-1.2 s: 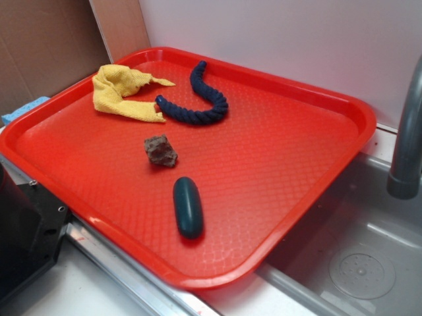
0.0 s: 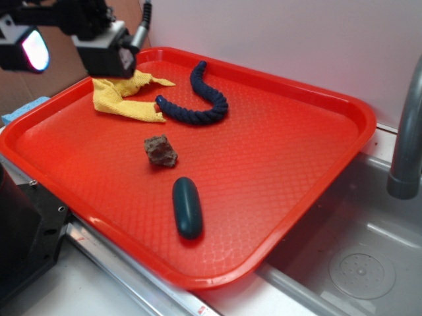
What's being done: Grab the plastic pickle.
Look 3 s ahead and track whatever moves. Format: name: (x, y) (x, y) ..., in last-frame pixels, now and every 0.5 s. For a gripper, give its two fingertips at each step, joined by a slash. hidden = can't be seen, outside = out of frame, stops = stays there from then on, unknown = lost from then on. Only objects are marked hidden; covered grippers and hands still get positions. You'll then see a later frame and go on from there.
dark green plastic pickle: (188, 208) (188, 208) (183, 199) (169, 178) (156, 156) (129, 96) (94, 9)
robot's right gripper: (40, 62)/(107, 63) (104, 129)/(170, 124) (145, 183)/(206, 182) (174, 207)/(218, 208) (155, 183)/(194, 188) (123, 88)/(161, 93) (91, 13)/(125, 16)

